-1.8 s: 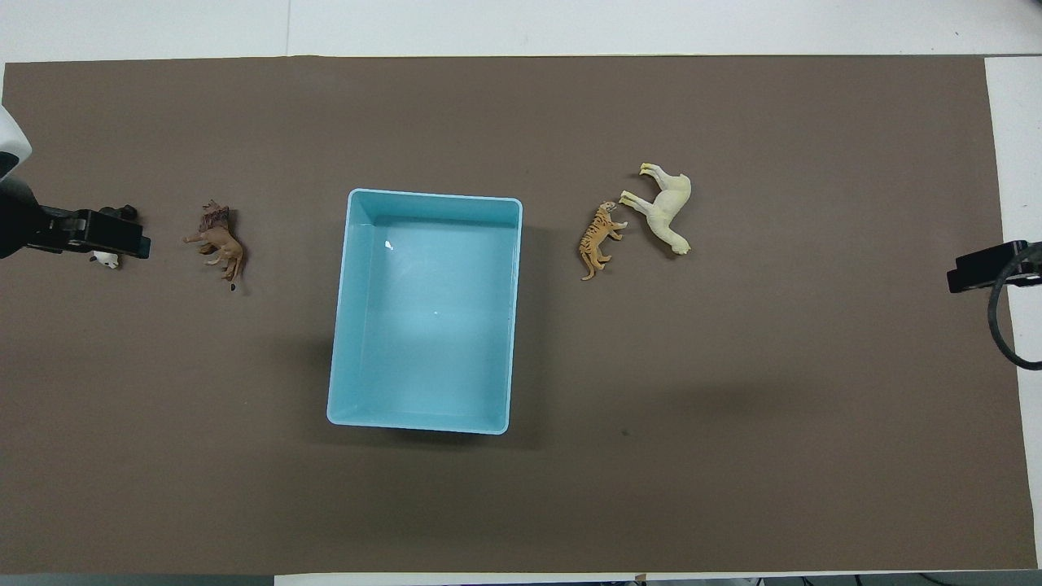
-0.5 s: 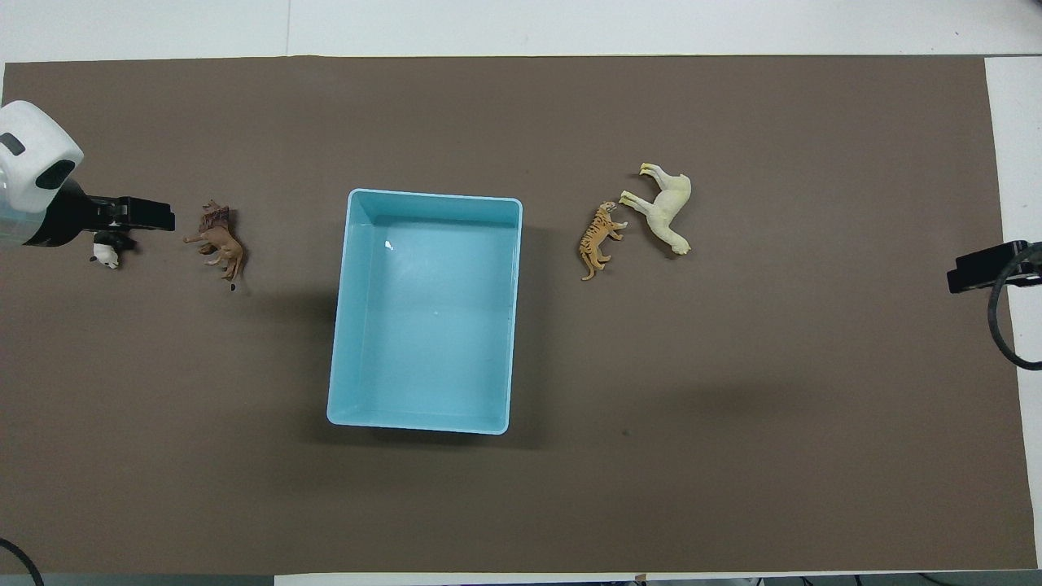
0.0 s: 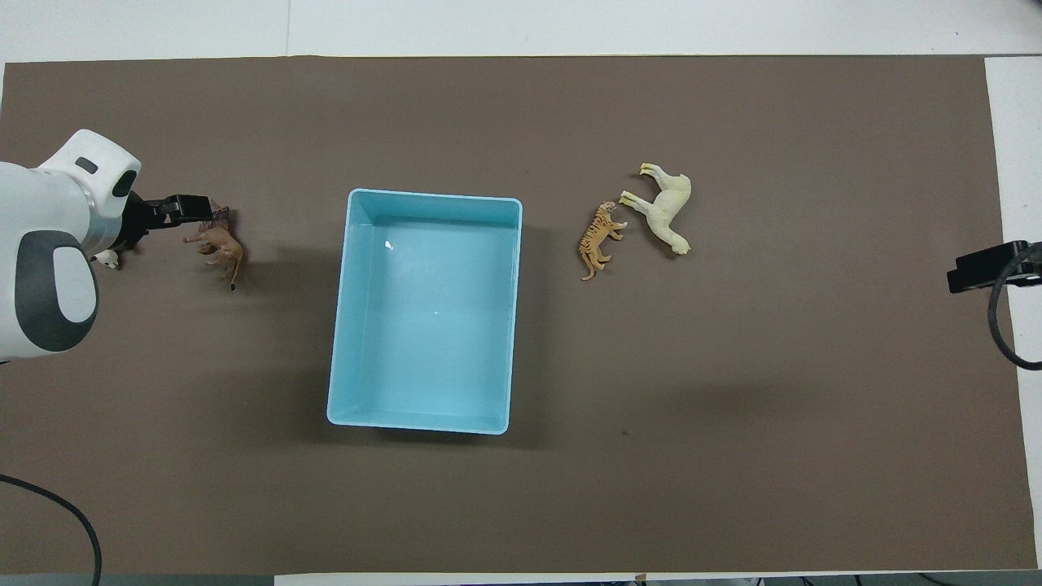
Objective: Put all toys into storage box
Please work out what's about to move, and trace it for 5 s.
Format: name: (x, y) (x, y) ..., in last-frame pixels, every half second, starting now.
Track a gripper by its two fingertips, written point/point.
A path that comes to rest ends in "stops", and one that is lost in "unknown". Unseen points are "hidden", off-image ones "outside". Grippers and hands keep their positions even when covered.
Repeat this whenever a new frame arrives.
brown toy lion: (220, 243) (220, 243) (220, 243) (210, 232) (220, 197) (363, 248) (408, 285) (399, 296) (394, 296) stops
cream toy llama: (664, 205) (664, 205) (664, 205) (664, 205) (664, 205) (664, 205) (664, 205) (669, 206) (657, 184) (536, 179) (464, 238)
robot's left gripper: (205, 210)/(146, 225) (233, 233)/(180, 251) (238, 239)/(185, 256) (224, 239)/(206, 246) (233, 201)/(213, 209) (388, 238)/(366, 248) (425, 270)/(376, 289) (305, 226)/(238, 244) (147, 206)/(77, 201) (108, 205)/(43, 192) (126, 214)/(65, 202)
robot's right gripper: outside/(957, 281) (1040, 280)/(951, 285) (947, 227)/(860, 229) (792, 175)/(723, 173) (719, 172)/(659, 165) (709, 202)/(653, 188) (702, 210)/(649, 195) (692, 210)/(665, 200) (689, 177)/(664, 168) (469, 192)/(447, 170) (399, 269)/(356, 219)

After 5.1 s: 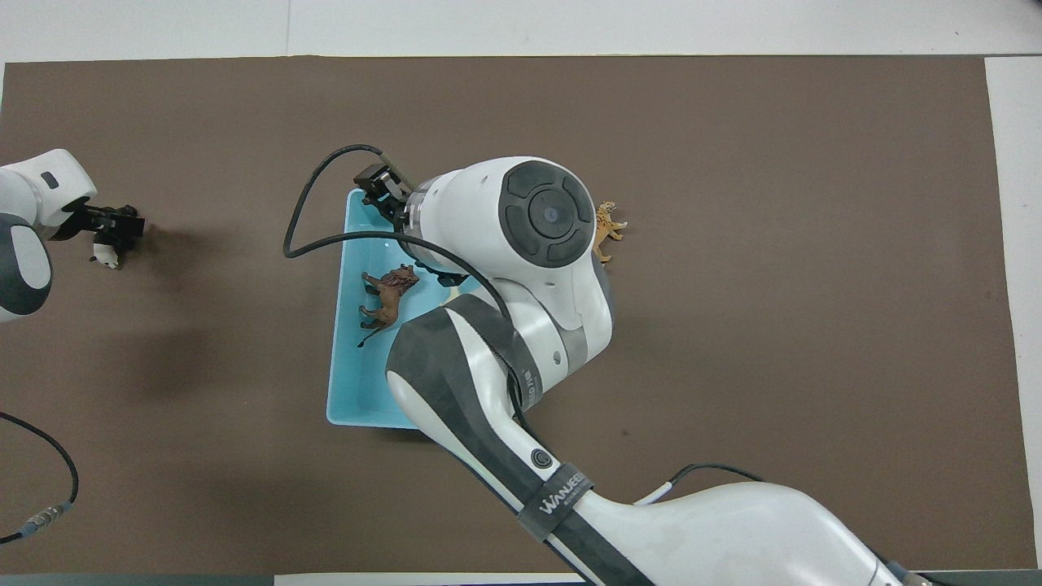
cream toy llama: (443, 256) (468, 314) (471, 319) stops
black and white toy panda: (111, 238) (115, 233) (168, 212) (288, 250) (432, 333) (459, 402) (459, 404) (459, 404) (459, 404) hidden (459, 404)
orange toy tiger: (599, 238) hidden (599, 238) (599, 238) (599, 238) (597, 238) (593, 237) (577, 212) (502, 211) (401, 282) (421, 283)
robot's left gripper: (133, 221)/(73, 209) (126, 221)/(100, 217) (175, 203)/(150, 206) (359, 248)/(331, 256) (396, 262)/(341, 279) (262, 234)/(185, 252) (153, 279)/(69, 282) (160, 275)/(77, 275) (161, 268)/(80, 265) (156, 254)/(73, 249) (150, 252)/(64, 244)
robot's right gripper: (420, 258)/(373, 202) (567, 188)/(513, 144) (629, 222)/(578, 184) (639, 248)/(593, 211) (633, 247)/(591, 211) (616, 258)/(575, 224) (609, 254)/(583, 232) (612, 219)/(584, 197) (462, 215)/(434, 182) (444, 265)/(398, 210) (583, 208)/(529, 166)

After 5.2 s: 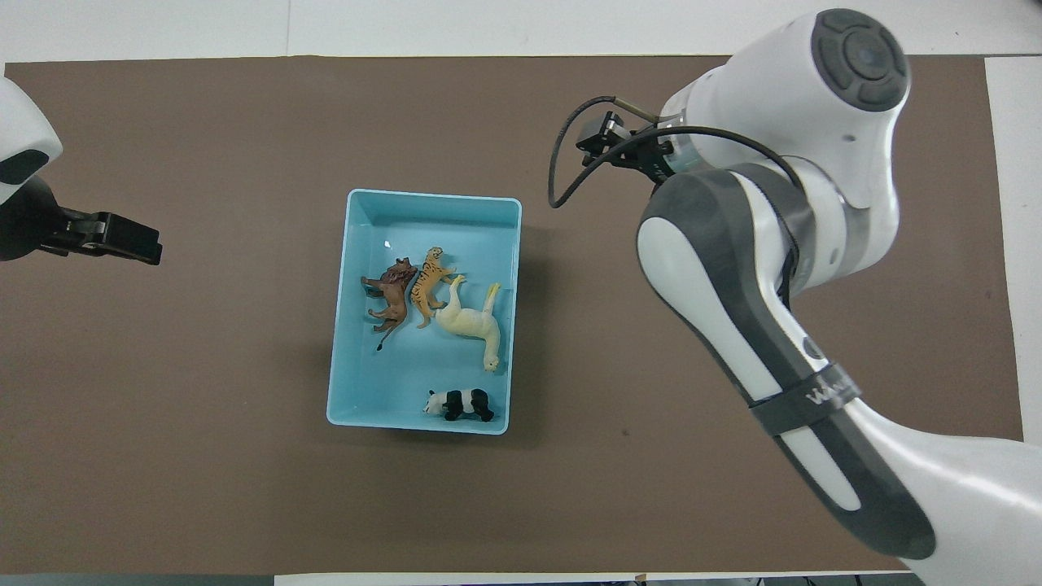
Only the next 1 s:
robot's right gripper: (657, 191)/(596, 160) (911, 176)/(833, 168) (985, 220)/(901, 215)

